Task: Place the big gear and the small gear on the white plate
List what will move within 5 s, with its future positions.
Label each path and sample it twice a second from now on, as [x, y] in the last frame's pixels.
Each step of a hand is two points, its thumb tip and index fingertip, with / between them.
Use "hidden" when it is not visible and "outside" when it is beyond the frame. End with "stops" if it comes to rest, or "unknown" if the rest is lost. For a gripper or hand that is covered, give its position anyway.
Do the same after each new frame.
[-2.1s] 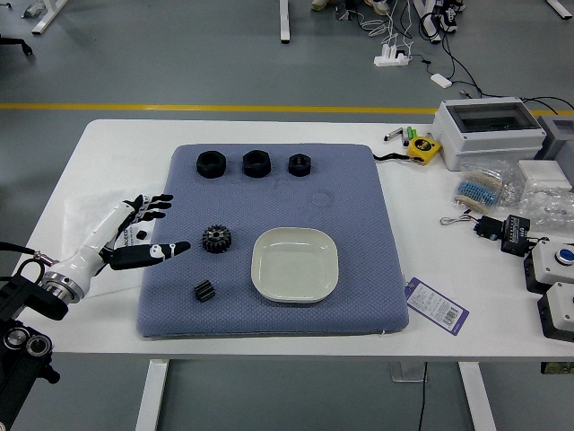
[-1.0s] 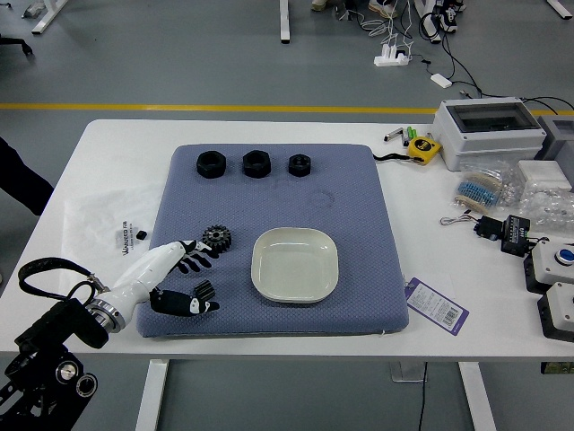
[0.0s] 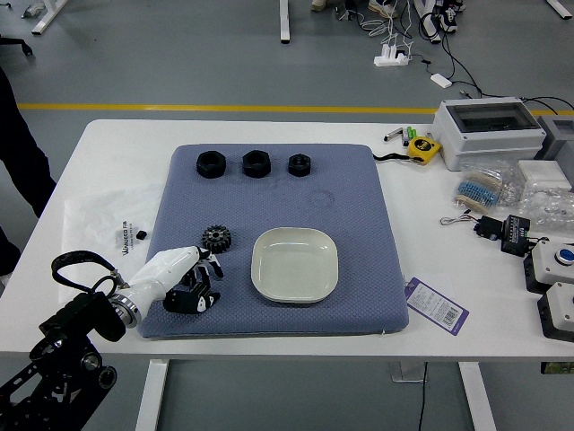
small black gear: [203, 290] [201, 289] [205, 281] [256, 258] [290, 270] [292, 288] stops
white and black robot hand: [220, 295]/[222, 277] [218, 292]/[217, 284] [224, 282]/[223, 275] [276, 258]/[275, 251] [312, 259]/[317, 235] [309, 254]/[308, 210] [267, 248]/[262, 207] [240, 254]/[241, 219] [239, 256]/[243, 220] [235, 258]/[237, 224] [231, 257]/[230, 230]

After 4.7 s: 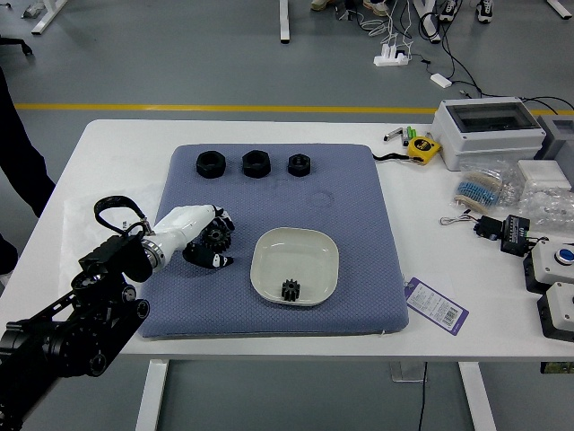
big black gear: [216, 238] [213, 238] [211, 236] [224, 226] [271, 225] [295, 244] [289, 257] [286, 262] stops
white and black robot hand: [233, 260]/[233, 228] [230, 255]/[228, 231] [227, 249]/[224, 231] [241, 238]/[238, 220] [289, 238]/[287, 219] [312, 259]/[311, 239] [304, 269]/[309, 242] [305, 265]/[311, 228] [284, 217]/[276, 178] [208, 189]/[204, 154] [123, 200]/[136, 169]

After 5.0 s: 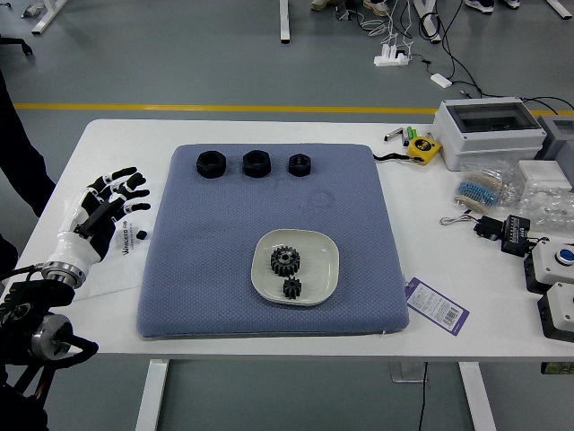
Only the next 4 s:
white and black robot hand: [123, 200]/[136, 169] [113, 222]/[128, 191] stops

